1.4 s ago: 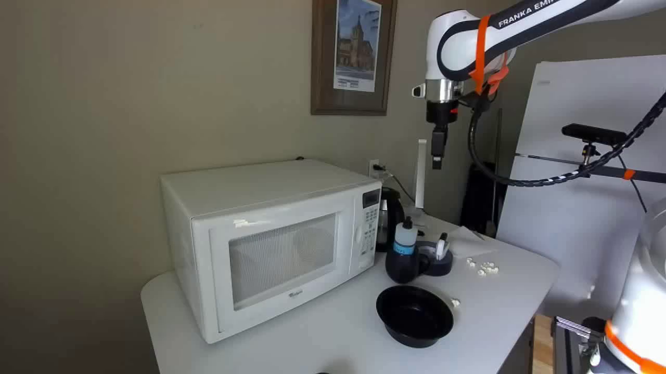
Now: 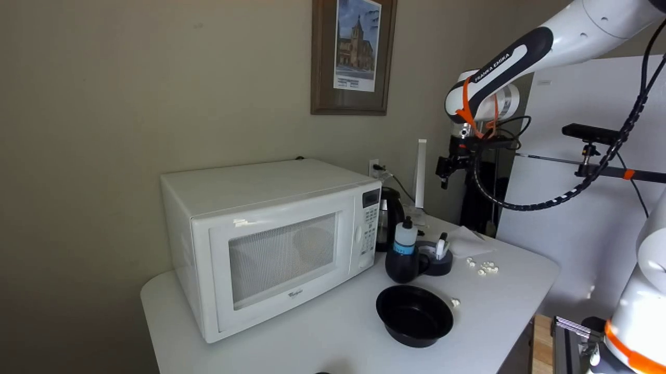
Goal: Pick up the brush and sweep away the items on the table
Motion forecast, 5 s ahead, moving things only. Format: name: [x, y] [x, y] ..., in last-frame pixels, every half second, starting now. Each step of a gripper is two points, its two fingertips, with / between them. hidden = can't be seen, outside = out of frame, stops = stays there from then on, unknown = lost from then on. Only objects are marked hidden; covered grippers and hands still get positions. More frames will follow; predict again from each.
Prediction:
white scrub brush: [441, 249] [441, 249] [441, 249] [441, 249] [441, 249] [441, 249] [442, 248] [447, 242] [472, 240] [496, 242] [499, 240]
gripper: [468, 185]/[446, 189] [471, 203]/[448, 208] [465, 214]/[439, 212] [464, 225]/[438, 217] [459, 238]/[434, 230] [451, 245]/[434, 239] [448, 246]/[437, 243] [451, 241]/[444, 239] [475, 234]/[468, 234] [503, 237]/[498, 239] [504, 237]/[499, 240]

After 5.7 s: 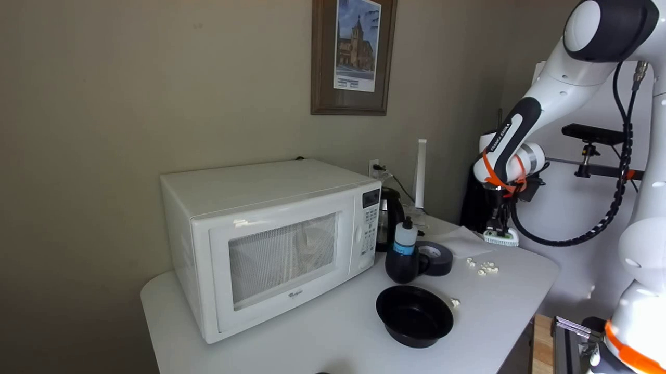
white scrub brush: [502, 237] [500, 236] [496, 243] [495, 250] [490, 253] [485, 256] [486, 260] [491, 273] [482, 265] [482, 245] [487, 229]
popcorn piece: [493, 270] [493, 270] [493, 270] [493, 270] [493, 270] [493, 270] [493, 271] [491, 279] [488, 284] stops
popcorn piece: [487, 265] [487, 265] [487, 265] [487, 265] [487, 265] [487, 266] [488, 269] hidden [483, 268] [487, 253] [491, 238]
gripper: [504, 232]/[502, 235] [503, 232]/[501, 235] [497, 241]/[495, 244] [501, 245]/[501, 248] [491, 251]/[492, 254] [489, 252]/[490, 256] [489, 257]/[490, 260] [497, 283]/[497, 287] [485, 280]/[485, 284] [480, 249]/[479, 252] [491, 232]/[490, 234]

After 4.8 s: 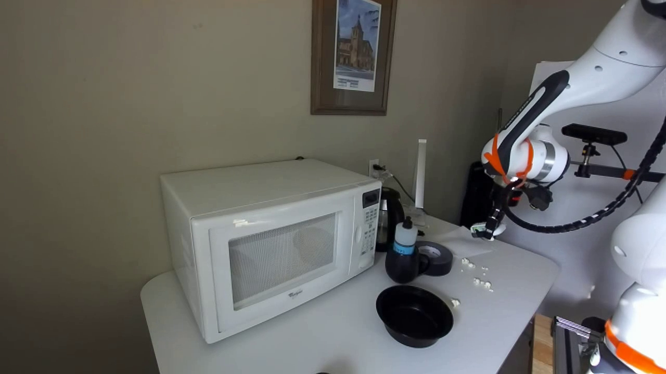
white scrub brush: [487, 230] [486, 228] [482, 231] [475, 236] [466, 237] [463, 240] [458, 242] [453, 242] [451, 241] stops
popcorn piece: [491, 239] [490, 237] [487, 240] [480, 244] [472, 245] [470, 247] [465, 247] [461, 247] [457, 247] [454, 248] [451, 256]
gripper: [489, 236]/[487, 239] [491, 231]/[490, 232] [487, 237]/[486, 239] [478, 242]/[477, 244] [469, 242]/[468, 244] [468, 245]/[469, 246] [464, 246]/[466, 245] [459, 244]/[460, 242] [454, 242]/[456, 237] stops

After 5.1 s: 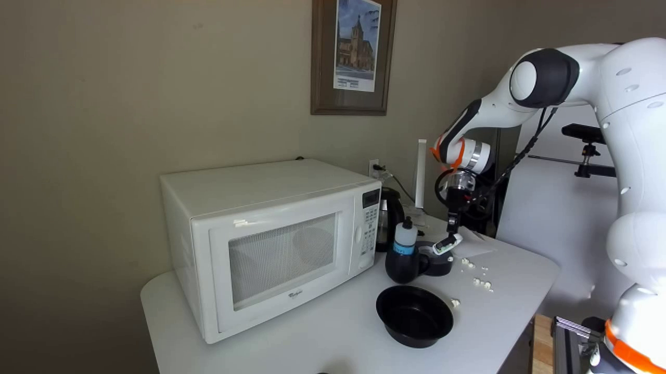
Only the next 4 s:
popcorn piece: [451, 260] [489, 290] stops
gripper: [453, 244]/[452, 234] [451, 246]/[451, 234] [447, 246]/[442, 239] [445, 245]/[439, 240] [443, 244]/[443, 243] [442, 238]/[440, 243] [444, 237]/[440, 245] [447, 228]/[442, 237] [459, 215]/[454, 224]

